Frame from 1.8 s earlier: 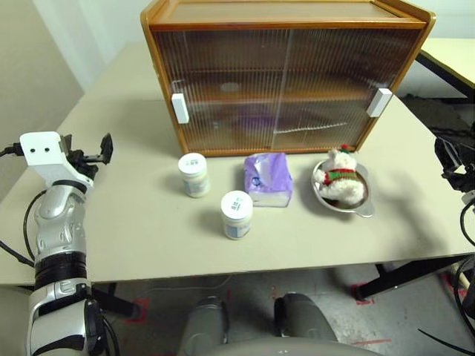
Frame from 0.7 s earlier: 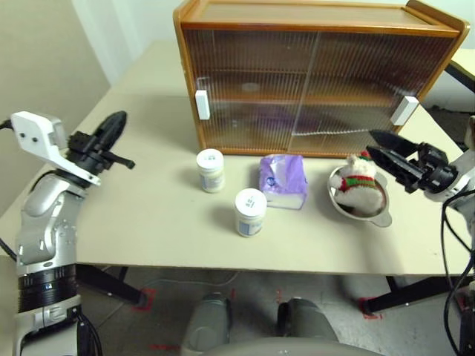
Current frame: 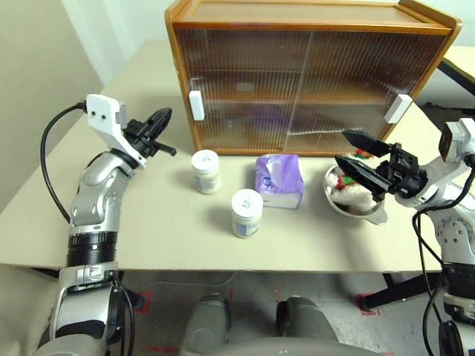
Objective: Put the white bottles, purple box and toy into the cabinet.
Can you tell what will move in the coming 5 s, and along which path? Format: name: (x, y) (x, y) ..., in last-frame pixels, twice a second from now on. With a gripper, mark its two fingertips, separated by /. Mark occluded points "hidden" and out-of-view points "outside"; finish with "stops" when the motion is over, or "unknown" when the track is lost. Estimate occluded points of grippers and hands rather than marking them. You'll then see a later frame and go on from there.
ribbed glass sliding door: (243, 87) (232, 87) (245, 87) (270, 86) (300, 84) (312, 82) (339, 87) stops
white bottle: (206, 172) (198, 174) (199, 174) (196, 175) (189, 177) (179, 179) (197, 174) (198, 174) (198, 174) (200, 170) (210, 141)
white bottle: (246, 214) (240, 214) (240, 214) (238, 215) (231, 216) (224, 217) (239, 214) stops
purple tissue pack: (279, 181) (271, 180) (272, 180) (269, 180) (262, 179) (254, 179) (270, 179) stops
ribbed glass sliding door: (354, 90) (341, 87) (342, 87) (338, 86) (326, 84) (314, 81) (339, 86) stops
left gripper: (167, 108)/(171, 110) (176, 105)/(180, 107) (188, 100)/(191, 103) (210, 94)/(214, 98) (234, 86)/(238, 89) (214, 70)/(223, 79) (148, 134)/(174, 154) (173, 163)/(194, 183) (190, 171)/(209, 191) (196, 168)/(216, 184) (205, 141)/(226, 154)
right gripper: (335, 156)/(342, 132) (321, 159)/(328, 134) (319, 157)/(328, 133) (319, 155)/(329, 131) (320, 154)/(332, 129) (327, 151)/(339, 124) (331, 152)/(341, 128) (333, 153)/(343, 128) (338, 151)/(349, 127) stops

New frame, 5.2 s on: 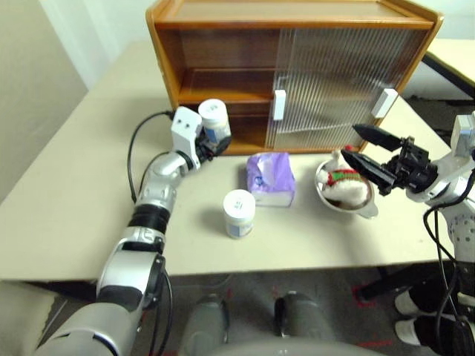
ribbed glass sliding door: (340, 86) (335, 85) (333, 85) (330, 82) (329, 82) (326, 78) (325, 73) (327, 70) stops
white bottle: (216, 123) (220, 131) (223, 130) (223, 126) (223, 125) (223, 122) (221, 119) (219, 116) (221, 115) stops
white bottle: (239, 214) (236, 214) (235, 215) (233, 215) (232, 215) (230, 215) stops
purple tissue pack: (270, 179) (267, 179) (266, 179) (264, 179) (263, 179) (261, 177) stops
ribbed glass sliding door: (341, 85) (335, 84) (334, 84) (331, 82) (330, 81) (327, 78) (326, 73) stops
left gripper: (211, 124)/(232, 136) (214, 132)/(234, 142) (215, 133)/(235, 142) (215, 130)/(235, 138) (215, 128)/(235, 136) (214, 125)/(236, 133) (212, 122)/(235, 131) (210, 119)/(233, 127) (207, 120)/(237, 127) (204, 122)/(241, 128) (202, 120)/(239, 128)
right gripper: (341, 150)/(353, 125) (339, 152)/(351, 128) (324, 159)/(338, 136) (316, 163)/(333, 141) (312, 163)/(330, 142) (310, 157)/(328, 136) (308, 152)/(328, 133) (307, 148)/(327, 129) (306, 148)/(326, 127) (303, 147)/(321, 127) (296, 143)/(315, 123)

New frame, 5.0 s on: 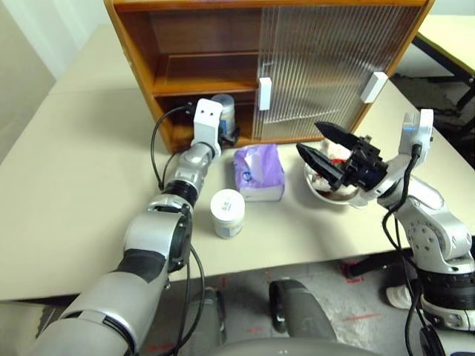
ribbed glass sliding door: (326, 70) (324, 73) (323, 76) (321, 76) (318, 76) (315, 76) (322, 80) (330, 83) (333, 84) (334, 85) (328, 84)
white bottle: (223, 115) (222, 117) (221, 119) (228, 118) (236, 118) (243, 118) (250, 119) (258, 121) (260, 121) (261, 122) (257, 122)
purple tissue pack: (259, 174) (259, 174) (259, 175) (258, 175) (256, 176) (254, 176) (259, 177) (264, 177) (267, 178) (268, 178) (264, 178)
ribbed glass sliding door: (327, 69) (325, 72) (324, 75) (321, 75) (319, 75) (316, 76) (323, 79) (330, 82) (334, 83) (335, 84) (328, 83)
left gripper: (202, 120)/(239, 128) (200, 124)/(229, 131) (197, 128)/(220, 133) (212, 126)/(219, 128) (221, 121)/(227, 124) (221, 122)/(227, 127) (196, 145)/(206, 162) (171, 168)/(186, 197) (202, 189)/(210, 222) (226, 200)/(229, 237) (238, 198)/(243, 231)
right gripper: (296, 143)/(315, 123) (293, 142)/(310, 122) (289, 142)/(305, 120) (290, 140)/(307, 118) (291, 139)/(309, 117) (294, 144)/(310, 121) (303, 176)/(309, 146) (312, 208)/(308, 171) (302, 208)/(300, 172) stops

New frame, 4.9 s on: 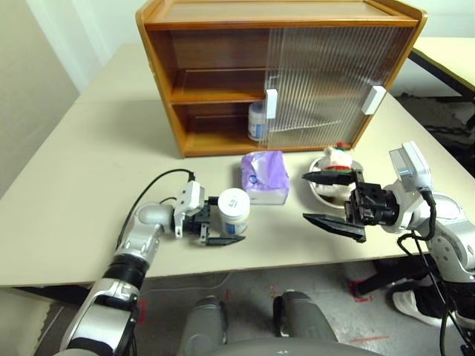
ribbed glass sliding door: (330, 84) (320, 84) (329, 83) (328, 83) (327, 79) (325, 71) (323, 68) (323, 69) (335, 70) (331, 73) (328, 77)
white bottle: (258, 122) (252, 122) (256, 122) (256, 121) (254, 119) (250, 114) (248, 112) (248, 112) (257, 112) (255, 114) (256, 118)
white bottle: (234, 212) (219, 190) (219, 141) (216, 132) (215, 125) (216, 117) (213, 115) (212, 116) (216, 114) (216, 117) (217, 121)
purple tissue pack: (265, 178) (260, 177) (263, 179) (263, 179) (262, 177) (259, 174) (257, 172) (257, 174) (264, 173) stops
ribbed glass sliding door: (330, 83) (321, 83) (330, 82) (329, 82) (328, 78) (326, 70) (323, 67) (323, 68) (335, 70) (332, 72) (329, 76)
left gripper: (241, 202)/(246, 237) (225, 183)/(232, 208) (215, 139)/(235, 151) (208, 134)/(228, 143) (205, 128)/(227, 136) (205, 121)/(228, 128) (198, 119)/(230, 126) (191, 122)/(227, 128) (174, 145)/(211, 150) (204, 154)/(229, 160) (249, 181)/(254, 172)
right gripper: (303, 215)/(301, 177) (298, 200)/(301, 164) (289, 145)/(307, 121) (277, 154)/(294, 128) (275, 154)/(293, 129) (282, 147)/(302, 125) (280, 147)/(301, 125) (277, 144)/(297, 122) (294, 142)/(312, 120) (313, 139)/(332, 118) (315, 144)/(332, 122)

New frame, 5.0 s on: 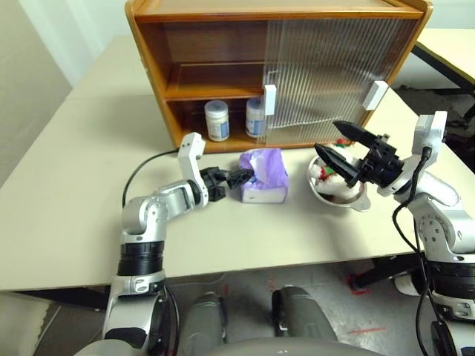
purple tissue pack: (263, 176) (257, 179) (243, 175) (218, 112) (214, 68) (220, 63) (223, 62) (223, 70) (222, 70) (220, 69) (212, 64)
left gripper: (249, 181)/(254, 172) (240, 182)/(244, 171) (225, 178)/(228, 168) (199, 123)/(200, 111) (195, 81)/(195, 69) (204, 73)/(202, 63) (207, 72)/(205, 58) (212, 79)/(212, 60) (218, 80)/(221, 71) (225, 82)/(230, 83) (225, 70)/(230, 73)

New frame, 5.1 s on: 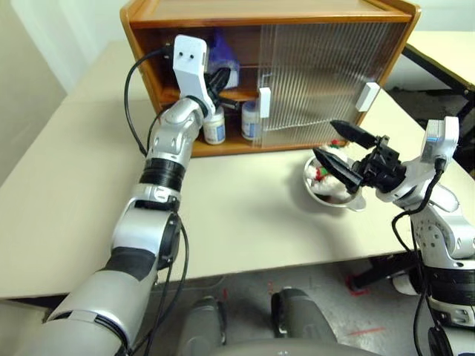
ribbed glass sliding door: (323, 81) (326, 82) (319, 81) (307, 81) (278, 84) (245, 85) (228, 85) (218, 85) (219, 85) (221, 85) (224, 85)
white bottle: (252, 121) (255, 120) (249, 121) (243, 121) (242, 121) (243, 121) (251, 121) (256, 121) (256, 121) (258, 121) (260, 121)
purple tissue pack: (210, 63) (215, 64) (209, 64) (202, 65) (200, 66) (202, 66) (212, 65) (218, 65) (218, 65) (221, 65) (224, 65)
ribbed glass sliding door: (324, 80) (327, 81) (320, 80) (312, 79) (309, 79) (311, 80) (321, 80) (327, 81) stops
left gripper: (225, 67)/(230, 70) (242, 88)/(246, 91) (260, 93)/(265, 96) (263, 95)/(269, 97) (235, 93)/(240, 96) (204, 94)/(212, 97) (188, 96)/(205, 103) (177, 104)/(204, 115) (188, 134)/(211, 154) (192, 140)/(215, 163) (197, 142)/(219, 167)
right gripper: (312, 148)/(330, 122) (316, 148)/(332, 122) (321, 149)/(338, 124) (323, 149)/(340, 124) (320, 148)/(338, 123) (315, 148)/(331, 124) (318, 145)/(333, 122) (338, 137)/(351, 118) (396, 108)/(401, 105) (390, 107)/(394, 104) (378, 104)/(382, 101)

